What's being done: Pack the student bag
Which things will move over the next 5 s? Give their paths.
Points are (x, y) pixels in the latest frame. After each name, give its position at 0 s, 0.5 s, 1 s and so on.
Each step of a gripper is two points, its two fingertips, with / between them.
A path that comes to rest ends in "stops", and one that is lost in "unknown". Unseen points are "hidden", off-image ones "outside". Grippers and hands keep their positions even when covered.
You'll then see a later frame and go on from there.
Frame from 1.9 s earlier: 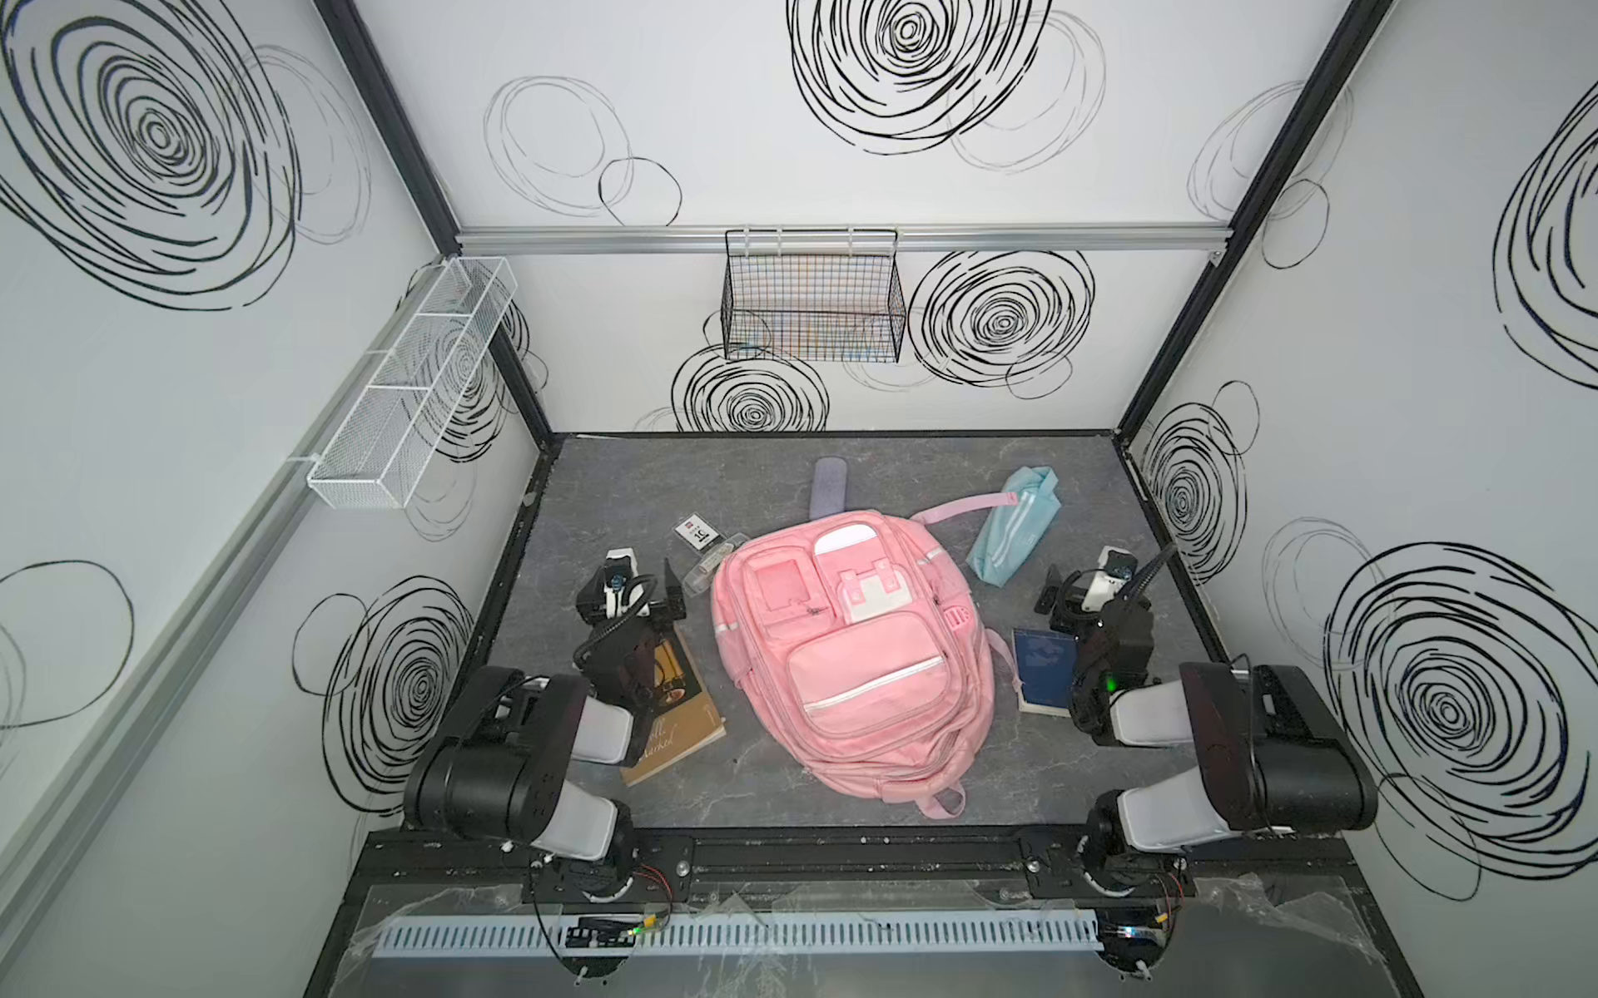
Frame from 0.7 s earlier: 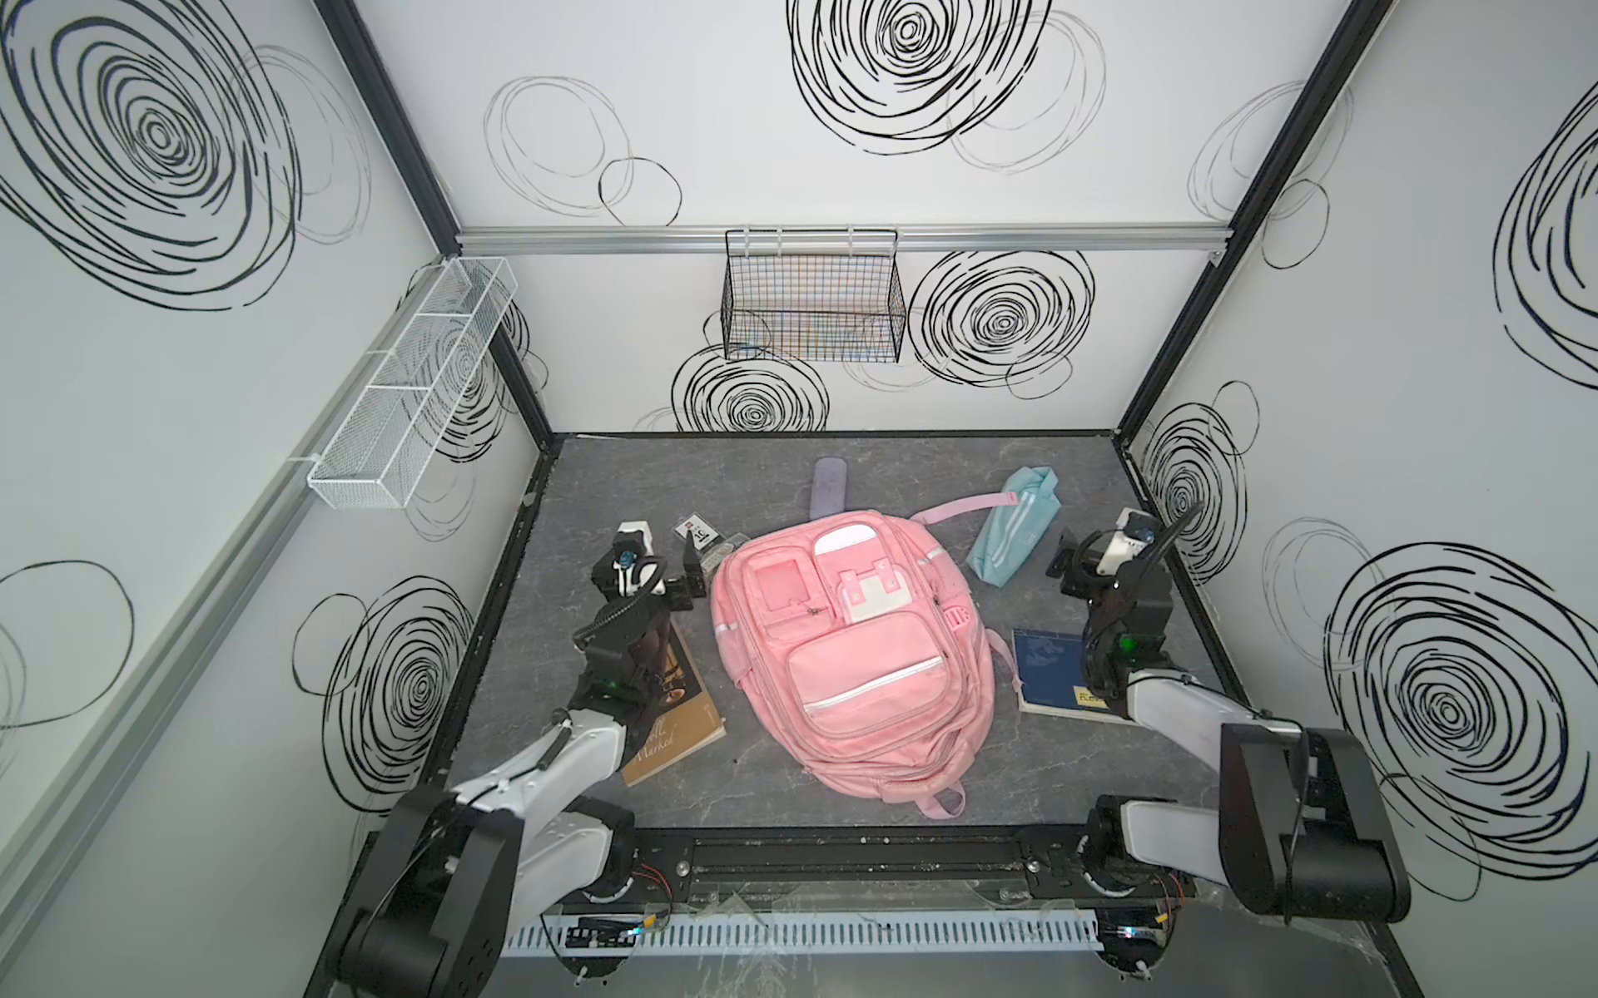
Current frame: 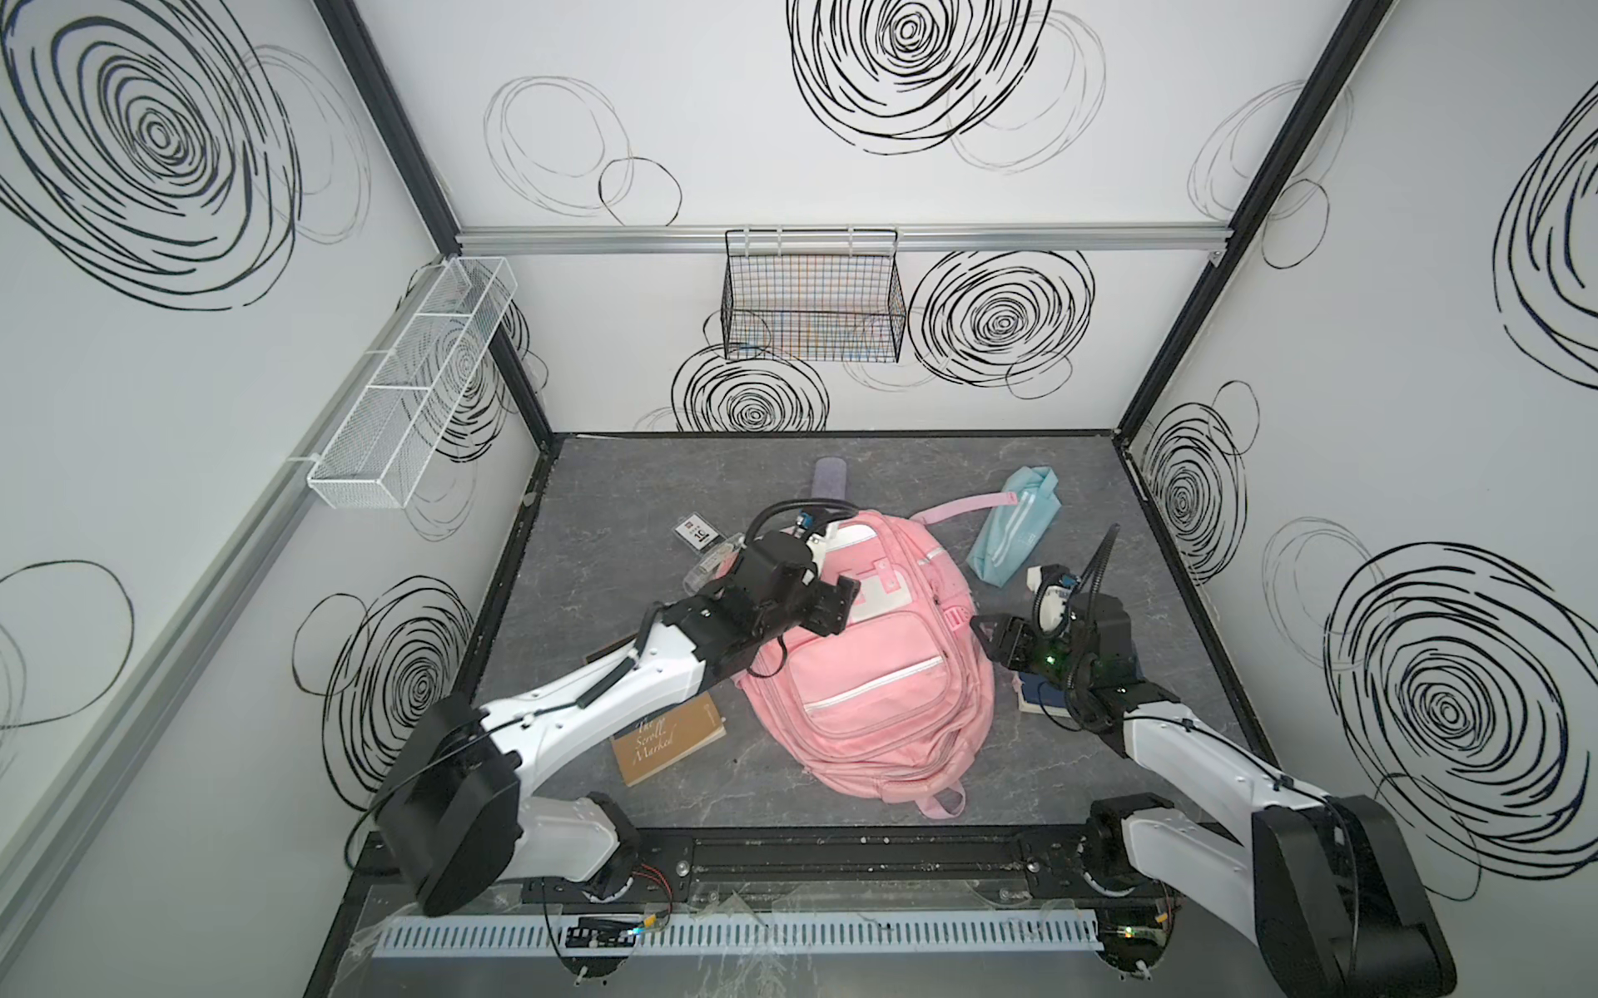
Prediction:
robot's left gripper: (818, 571)/(859, 587) (875, 608)/(914, 627) (898, 614)/(938, 631) (926, 596)/(963, 604) (935, 593)/(966, 595) (937, 597)/(954, 596) (937, 596)/(939, 596) (935, 596)/(937, 596) (928, 595)/(931, 595) (907, 573)/(909, 573) (898, 577)/(900, 577)
robot's right gripper: (968, 620)/(991, 625) (961, 646)/(971, 648) (964, 639)/(964, 639) (969, 629)/(969, 629) (954, 635)/(954, 635) (946, 640)/(946, 640) (950, 637)/(950, 637) (967, 612)/(990, 600) (997, 589)/(1021, 581) (972, 621)/(990, 606) (941, 626)/(958, 609)

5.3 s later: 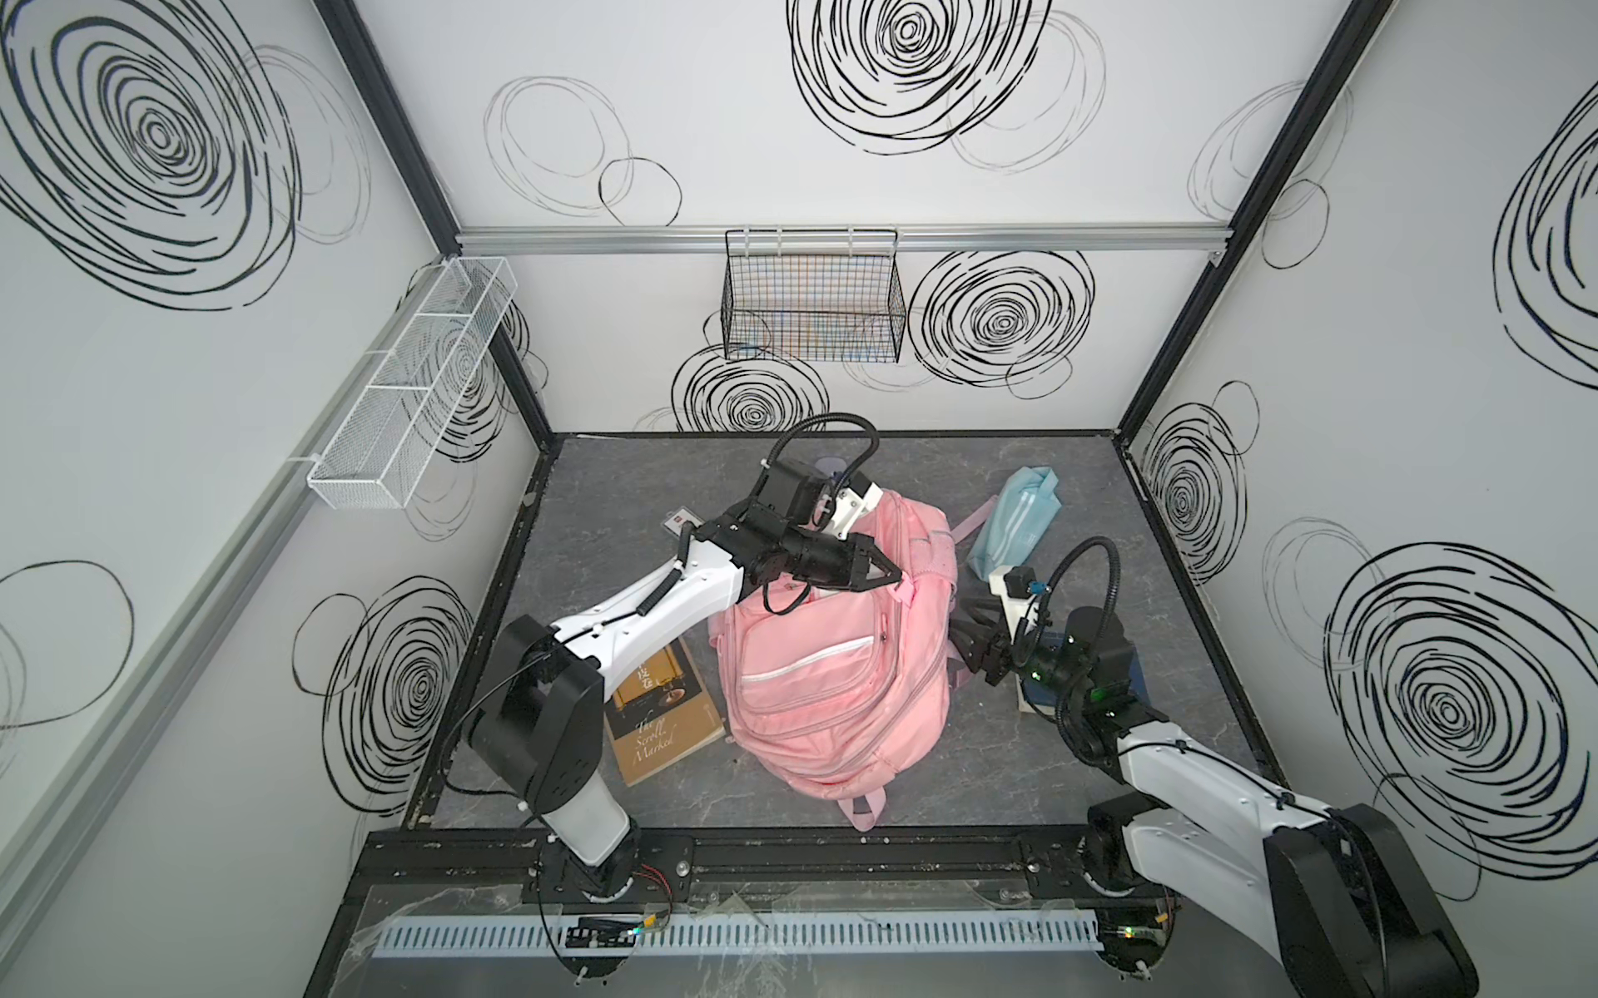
pink backpack: (836, 646) (836, 646) (836, 646) (836, 643) (841, 630) (844, 607) stops
robot's left gripper: (898, 577)/(900, 577) (898, 577)/(900, 577) (899, 578)/(901, 578) (898, 575)/(900, 575) (893, 558)/(895, 558) (882, 553)/(884, 552) (878, 590)/(903, 598) (888, 631)/(905, 642) (892, 623)/(915, 638) (895, 634)/(912, 646) (906, 639)/(910, 643)
robot's right gripper: (936, 624)/(954, 606) (933, 621)/(948, 604) (936, 616)/(944, 606) (938, 612)/(938, 612) (948, 606)/(948, 606) (937, 628)/(937, 628) (934, 640)/(934, 640) stops

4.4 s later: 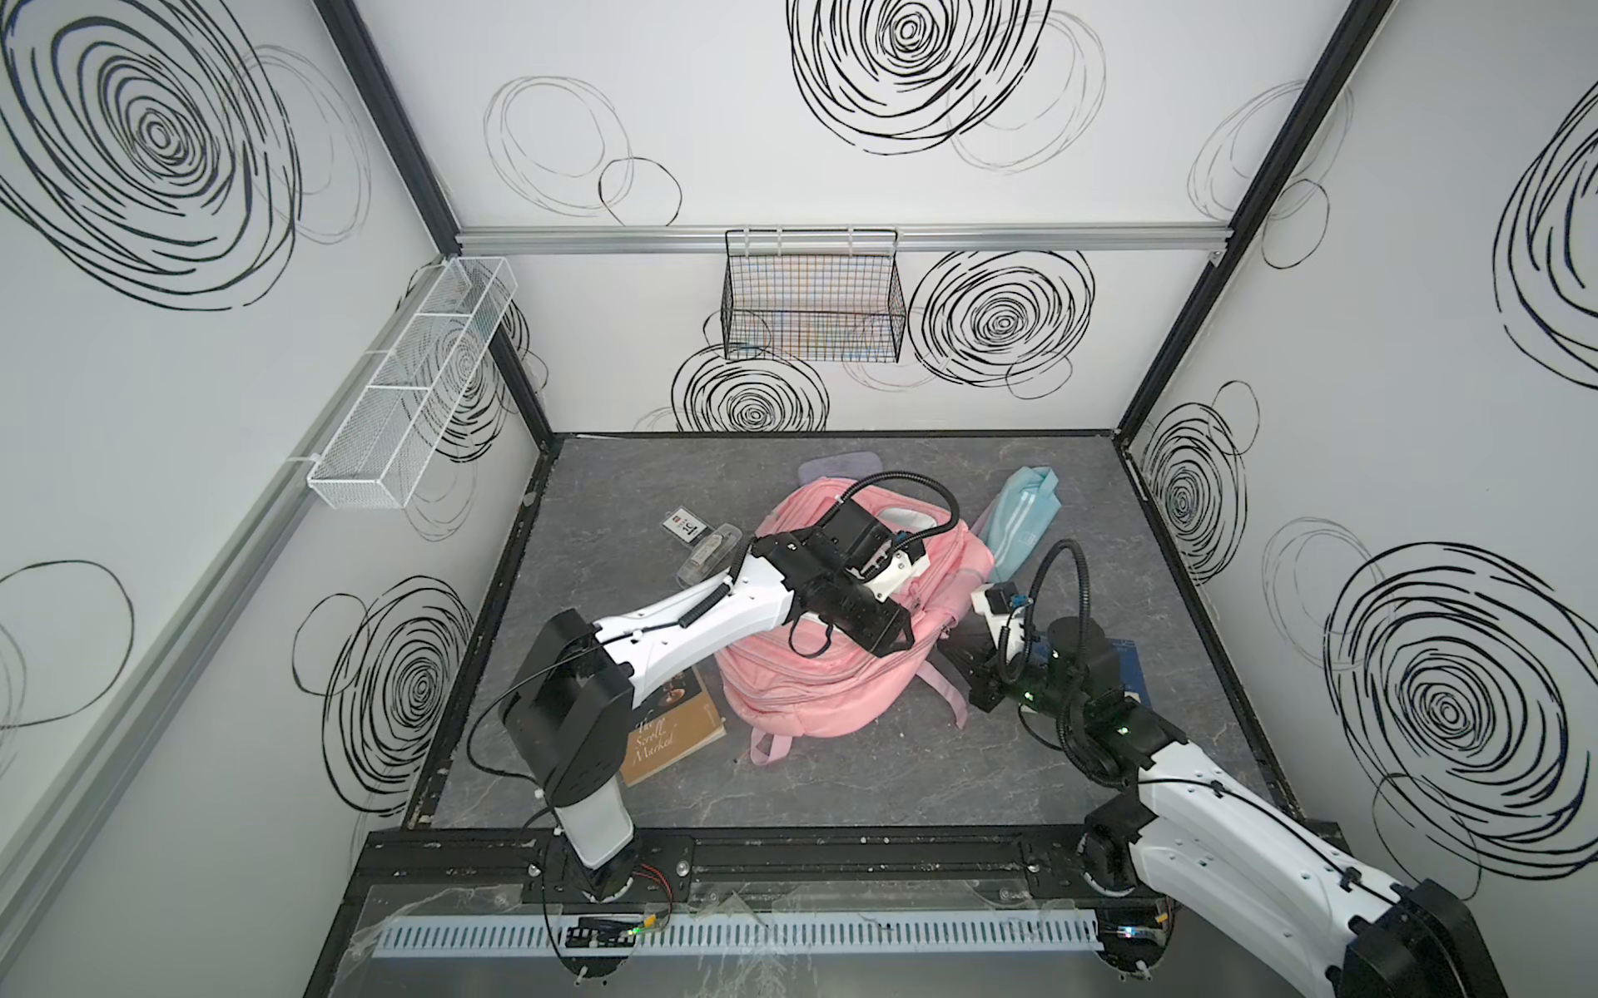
pink backpack: (846, 609) (846, 609) (851, 606) (863, 600) (876, 588) (873, 571) stops
robot's left gripper: (895, 632)/(913, 646) (905, 638)/(911, 643) (910, 639)/(910, 639) (910, 629)/(910, 629) (904, 618)/(904, 618) (885, 574)/(885, 574) stops
robot's right gripper: (934, 645)/(934, 645) (934, 646)/(934, 646) (935, 647)/(935, 647) (932, 651)/(932, 651) (917, 658)/(918, 658) (906, 666)/(928, 636) (916, 629)/(935, 606) (912, 614)/(924, 597) (904, 605)/(916, 591) (911, 598)/(923, 583) (904, 604)/(906, 600)

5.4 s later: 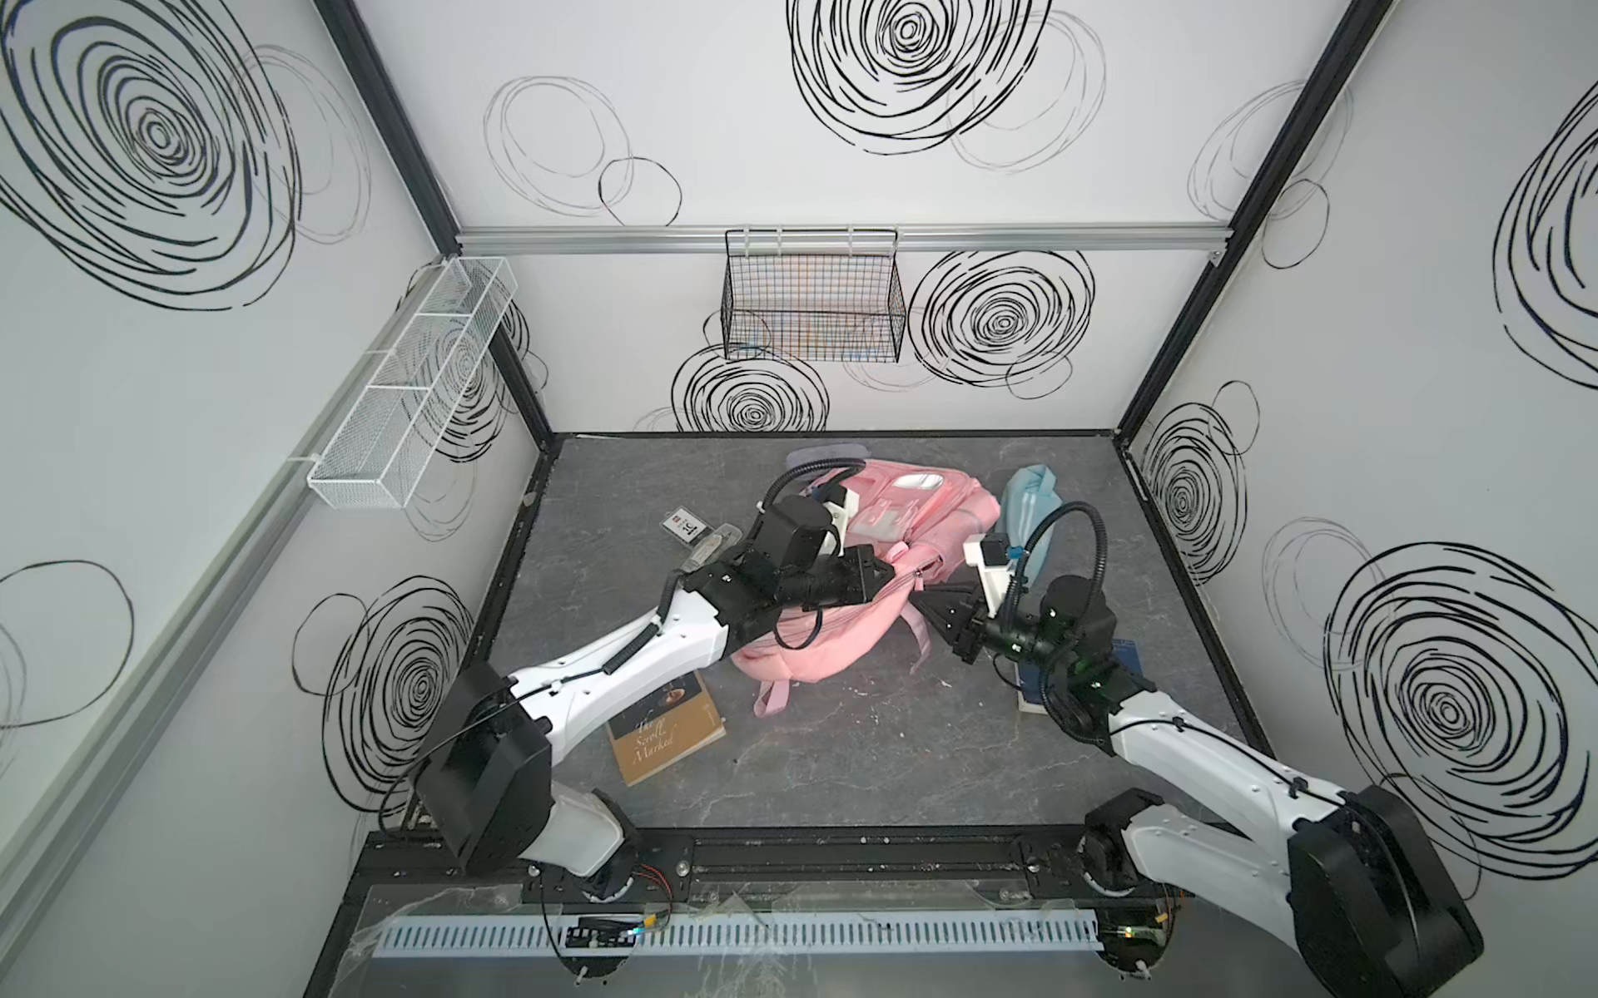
robot's left gripper: (894, 573)/(894, 573) (893, 575)/(894, 575) (890, 564)/(890, 564) (895, 561)/(895, 561) (898, 562)/(898, 562) (901, 528)/(901, 528) (894, 524)/(894, 524) (904, 519)/(904, 519) (898, 513)/(898, 513) (896, 525)/(896, 525) (872, 467)/(890, 451)
robot's right gripper: (906, 601)/(910, 596) (905, 594)/(909, 589) (912, 581)/(912, 580) (899, 588)/(900, 587) (908, 596)/(909, 595) (907, 565)/(908, 564) (882, 609)/(883, 609) (892, 608)/(892, 608) (902, 597)/(903, 596) (885, 614)/(886, 614) (906, 642)/(907, 641)

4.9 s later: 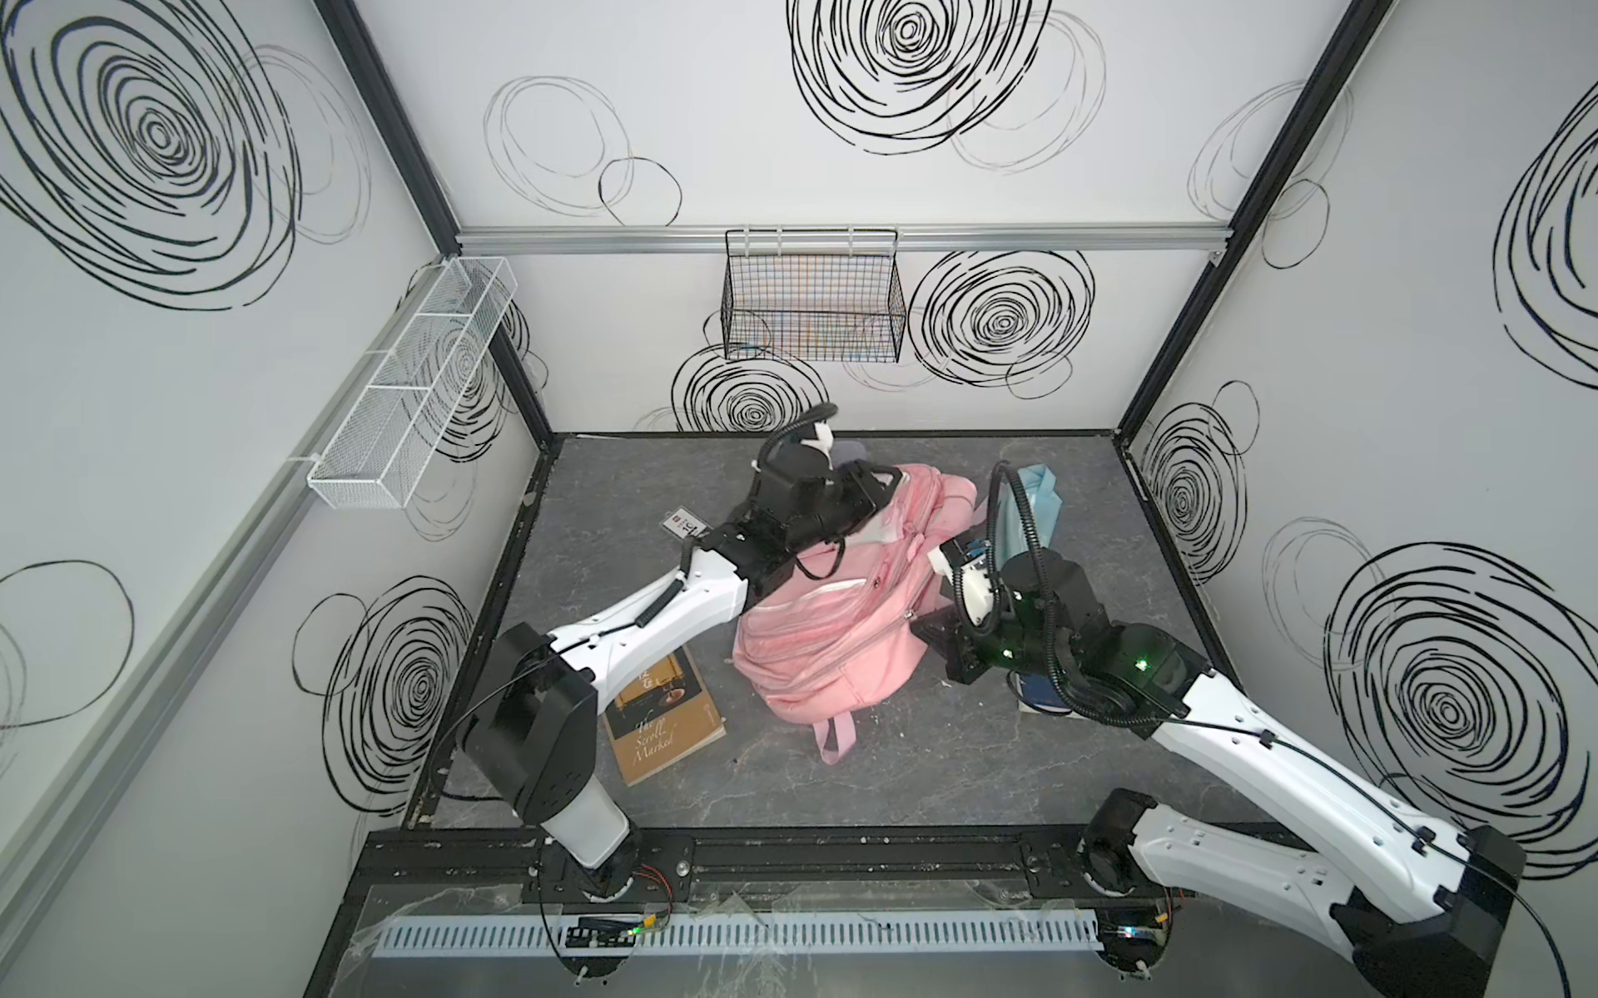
robot's left gripper: (888, 485)/(901, 472) (880, 573)/(907, 576) (886, 637)/(906, 646) (900, 643)/(900, 644) (904, 624)/(904, 623) (904, 595)/(904, 594) (900, 593)/(900, 593) (898, 619)/(898, 619) (878, 564)/(904, 571) (881, 641)/(903, 673) (881, 705)/(904, 728)
robot's right gripper: (907, 629)/(907, 628) (911, 663)/(911, 663) (917, 661)/(918, 660) (920, 659)/(921, 659) (913, 646)/(913, 646) (927, 617)/(928, 617) (911, 613)/(912, 613) (908, 654)/(909, 653) (910, 659)/(910, 659) (898, 668)/(907, 672) (946, 632)/(955, 638)

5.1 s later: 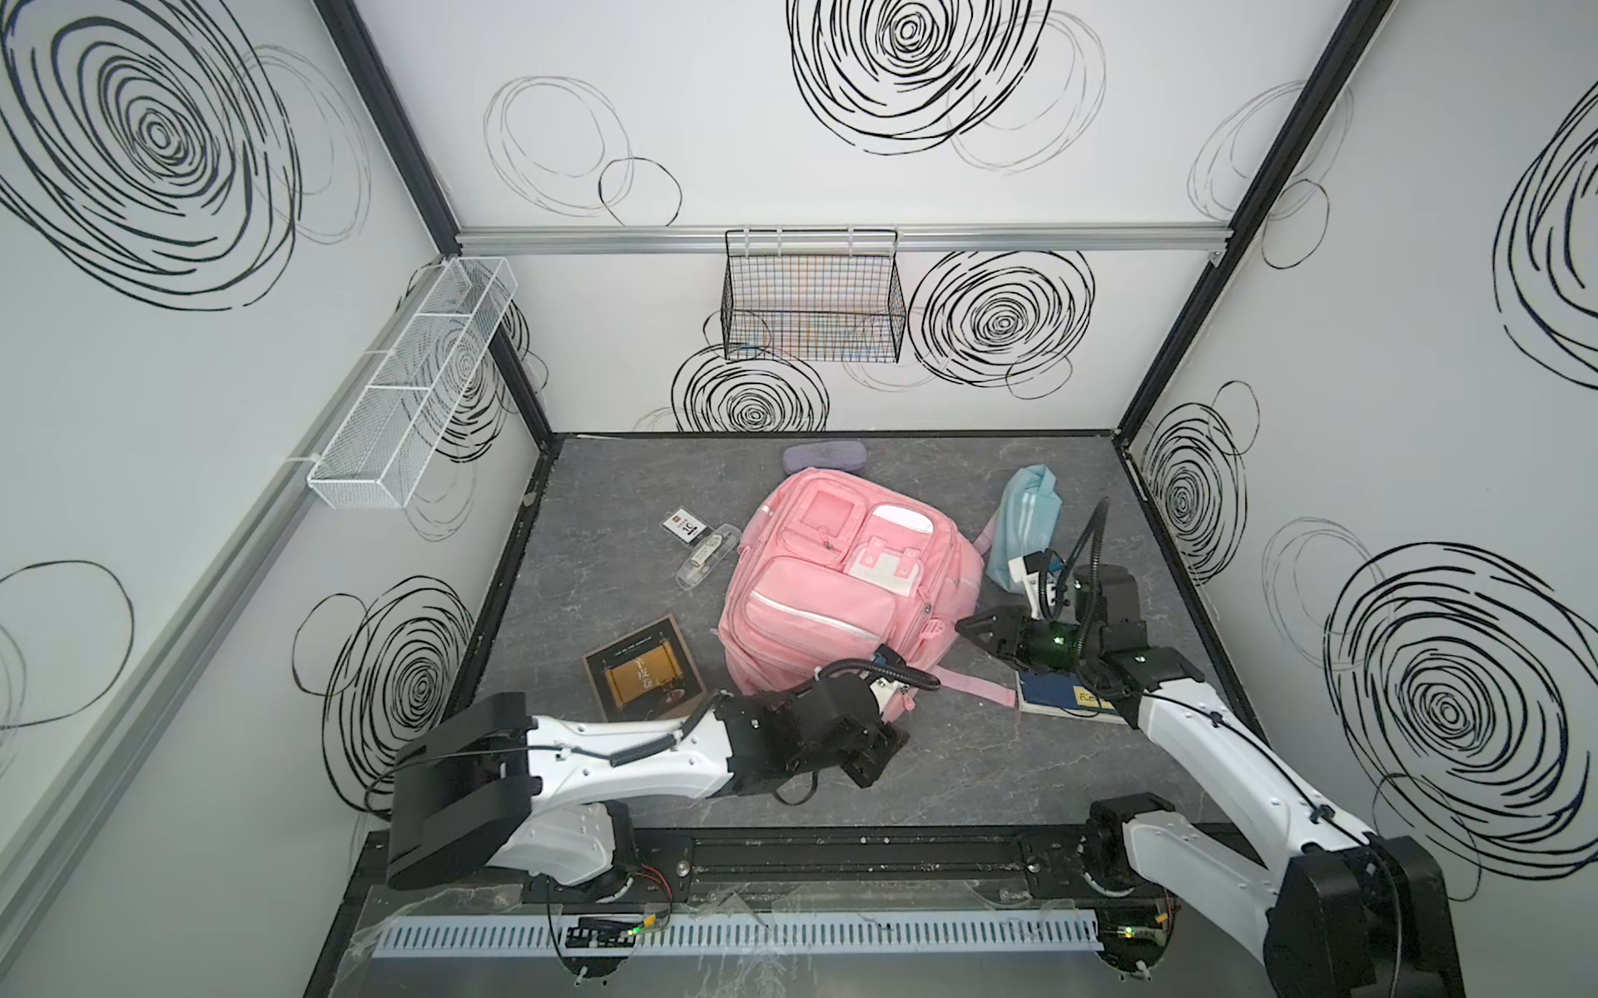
robot's left gripper: (883, 717)/(907, 738) (908, 728)/(938, 736) (886, 715)/(921, 716) (890, 702)/(923, 705) (896, 696)/(926, 702) (900, 692)/(906, 694) (905, 690)/(909, 691) (902, 699)/(905, 700) (905, 705)/(907, 706) (893, 694)/(895, 694) (873, 701)/(875, 702)
robot's right gripper: (952, 627)/(961, 633) (947, 640)/(959, 649) (920, 651)/(941, 666) (919, 651)/(925, 657) (922, 644)/(922, 644) (924, 649)/(924, 649) (925, 655)/(925, 655) (931, 652)/(931, 652) (925, 644)/(940, 627) (910, 678)/(919, 649) (875, 689)/(889, 638)

